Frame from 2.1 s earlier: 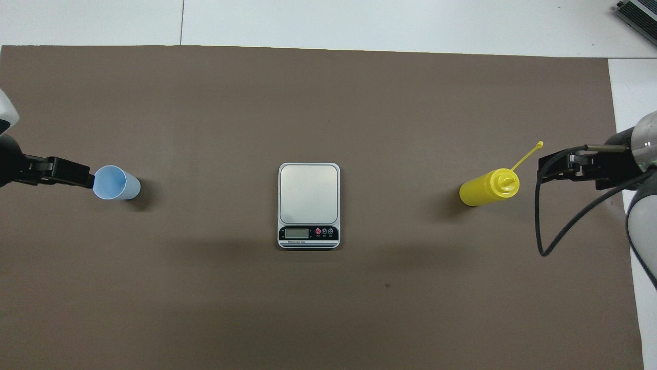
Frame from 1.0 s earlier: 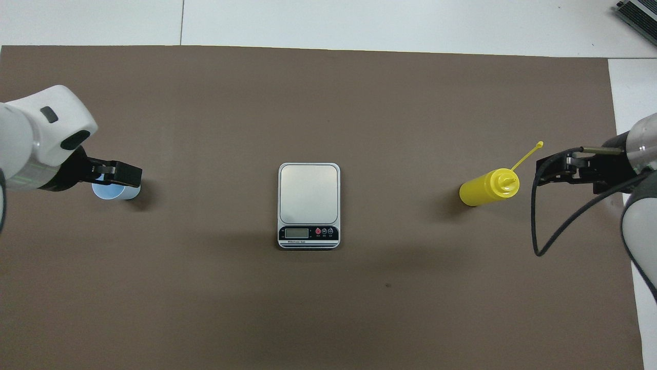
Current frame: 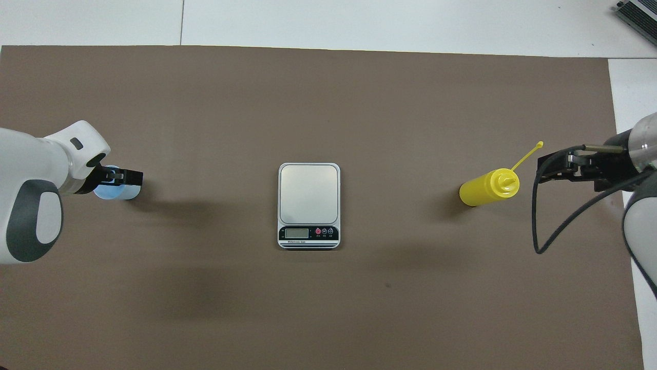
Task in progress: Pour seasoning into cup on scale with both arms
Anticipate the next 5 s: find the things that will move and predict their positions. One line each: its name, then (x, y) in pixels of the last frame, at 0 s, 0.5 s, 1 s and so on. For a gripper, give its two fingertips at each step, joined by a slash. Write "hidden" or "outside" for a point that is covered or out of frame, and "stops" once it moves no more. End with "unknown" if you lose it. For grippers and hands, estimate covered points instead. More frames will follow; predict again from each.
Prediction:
blue cup: (116, 184) (116, 184) (116, 184) (116, 184) (116, 184) (116, 184) (117, 183) (119, 181) (117, 177) (152, 178) (199, 182)
robot's left gripper: (136, 178)/(94, 176) (142, 183)/(102, 181) (150, 183)/(112, 180) (148, 182)/(119, 180) (143, 181)/(125, 180) (140, 181)/(124, 181) (136, 181)/(128, 181) (132, 179)/(130, 179) (130, 167)/(129, 167) (171, 166)/(170, 166) (231, 181)/(230, 181)

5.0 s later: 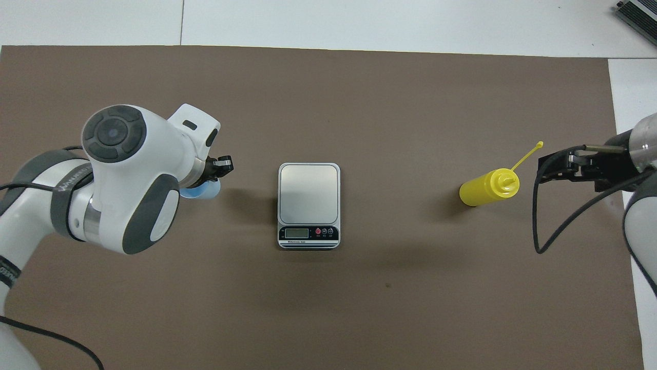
blue cup: (199, 182) hidden hidden hidden hidden hidden hidden hidden hidden hidden (308, 192)
robot's left gripper: (232, 181)/(230, 181) (274, 194)/(273, 195) (290, 192)/(289, 193) (303, 183)/(302, 184) (308, 179)/(307, 180) (319, 184)/(318, 185) (320, 183)/(319, 184) (321, 184)/(319, 185) (324, 182)/(312, 188) (321, 177)/(307, 185) (295, 154)/(279, 163)
robot's right gripper: (595, 183)/(540, 175) (597, 183)/(542, 175) (600, 183)/(545, 175) (598, 182)/(543, 174) (595, 178)/(541, 169) (593, 178)/(540, 171) (593, 178)/(540, 175) (591, 179)/(539, 180) (591, 179)/(538, 180) (589, 180)/(537, 183) (582, 171)/(537, 189)

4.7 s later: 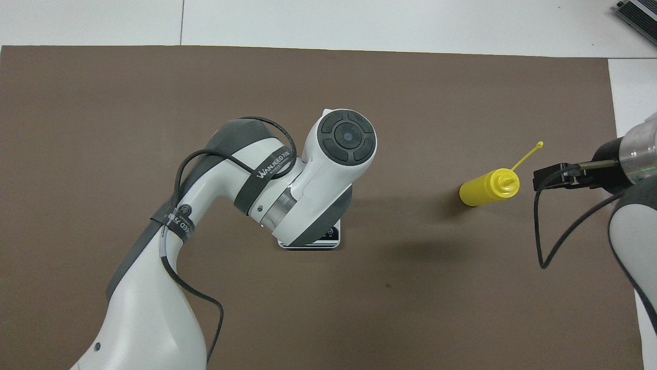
yellow squeeze bottle: (489, 188) (489, 188) (489, 188) (489, 188) (489, 188) (488, 185) (486, 184) (484, 183) (483, 180) (474, 168) (437, 161)
robot's left gripper: (320, 172)/(305, 181) (270, 148)/(253, 156) (194, 136)/(175, 140) (151, 132)/(132, 133) (138, 132)/(116, 132) (100, 159)/(76, 158) (87, 194)/(61, 194) (78, 188)/(51, 188) (60, 185)/(27, 185) (28, 183)/outside (55, 179)/outside
robot's right gripper: (586, 179)/(535, 185) (581, 173)/(541, 194) (568, 176)/(542, 205) (542, 177)/(526, 209) (519, 175)/(505, 207) (501, 167)/(485, 195) (492, 166)/(476, 193) (484, 164)/(468, 189) (480, 164)/(469, 181) (470, 152)/(460, 172) (433, 147)/(421, 169)

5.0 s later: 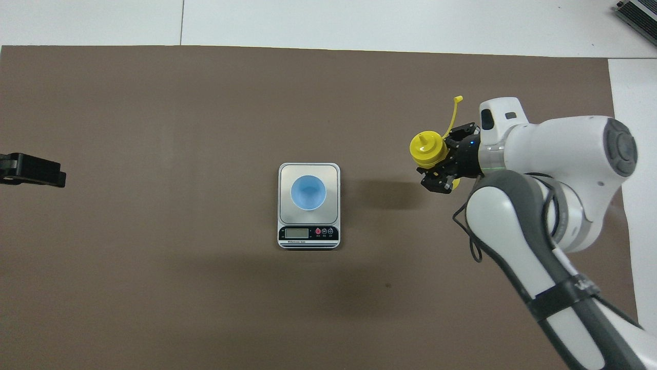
yellow squeeze bottle: (436, 161) (410, 170) (396, 175) (387, 175) (381, 173) (376, 177) (374, 179) (373, 179) (380, 187) (404, 187) (429, 178)
robot's left gripper: (55, 179)/outside (82, 181)/(20, 176) (84, 185)/(24, 182) (81, 186)/(21, 183) (80, 185)/(19, 184) (80, 185)/(19, 184) (80, 182)/(19, 182) (74, 176)/(12, 176) (65, 173)/(1, 173) stops
robot's right gripper: (433, 147)/(421, 169) (406, 158)/(396, 180) (386, 164)/(379, 185) (377, 158)/(374, 177) (372, 156)/(372, 173) (367, 163)/(369, 179) (367, 165)/(370, 180) (366, 163)/(367, 178) (380, 171)/(375, 188) (398, 173)/(388, 190) (419, 165)/(406, 183)

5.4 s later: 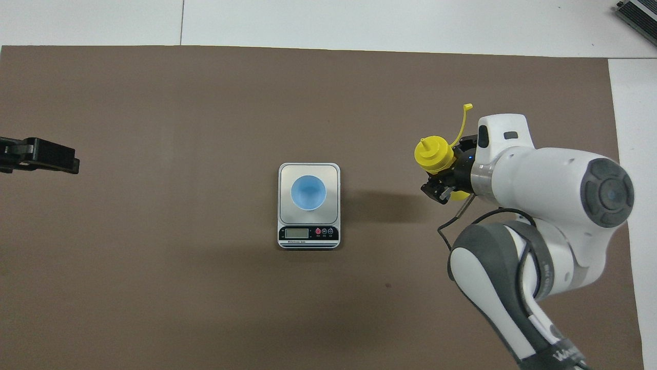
yellow squeeze bottle: (445, 169) (474, 173) (478, 186) (479, 192) stops
robot's left gripper: (70, 165)/(7, 165) (79, 158)/(18, 158) (77, 157)/(17, 158) (77, 157)/(17, 157) (77, 154)/(17, 155) (76, 152)/(16, 152) (76, 151)/(16, 152) (77, 150)/(17, 151) (80, 153)/(21, 154) (86, 154)/(28, 153) (87, 154)/(28, 153)
robot's right gripper: (441, 154)/(427, 171) (465, 162)/(455, 178) (471, 176)/(461, 191) (483, 172)/(463, 203) (500, 184)/(482, 216) (537, 190)/(523, 225) (578, 176)/(563, 214) (578, 163)/(551, 196) (587, 154)/(540, 173) (621, 160)/(563, 156) (604, 185)/(545, 174)

